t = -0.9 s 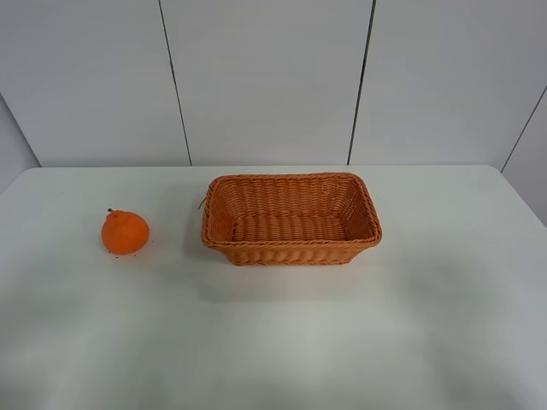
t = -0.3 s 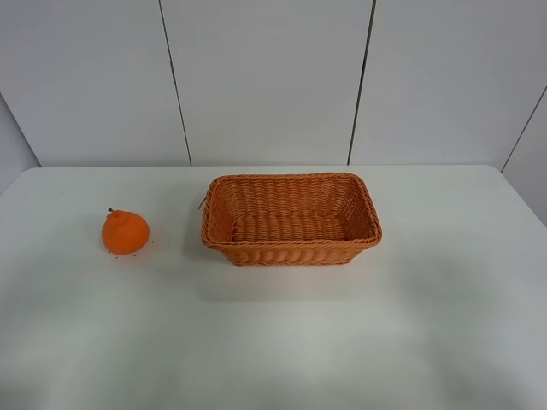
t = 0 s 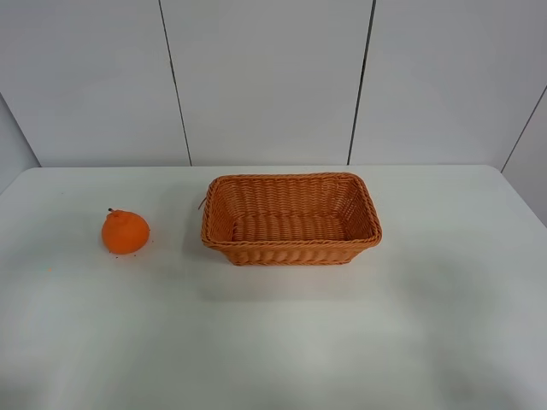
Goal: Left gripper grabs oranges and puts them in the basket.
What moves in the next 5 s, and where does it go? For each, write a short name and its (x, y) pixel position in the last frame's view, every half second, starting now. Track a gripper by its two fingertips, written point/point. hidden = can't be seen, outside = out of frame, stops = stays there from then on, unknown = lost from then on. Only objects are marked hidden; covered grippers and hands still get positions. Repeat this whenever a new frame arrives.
orange with a short stem: (125, 232) (125, 232) (125, 232) (125, 232) (125, 232) (124, 233) (120, 237) (118, 232) (97, 175) (165, 167) (232, 158)
black left gripper: outside (11, 179)/(71, 177) (65, 180)/(114, 177) (95, 203)/(137, 202) (98, 211)/(139, 212) (102, 223)/(143, 224) (102, 236)/(144, 240) (105, 223)/(126, 236) (83, 166)/(101, 178) (150, 156)/(168, 168) (218, 146)/(235, 159)

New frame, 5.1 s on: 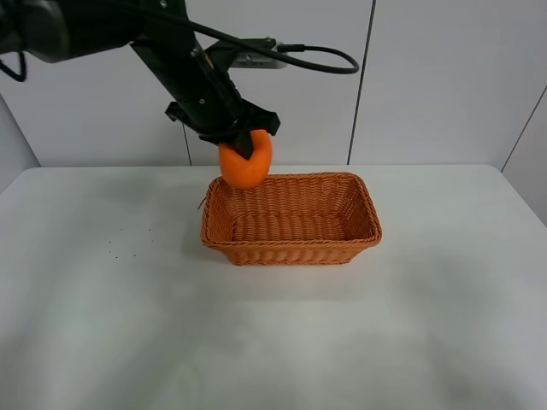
orange with a short stem: (245, 159) (290, 199) (292, 216) (300, 229) stops
black left gripper: (232, 147)/(248, 160) (279, 187)/(293, 199) (279, 206)/(302, 221) (266, 196)/(306, 214) (234, 150)/(277, 164) (164, 141)/(206, 149) (103, 155)/(147, 156) (60, 169)/(110, 169) (35, 179)/(90, 179) outside outside

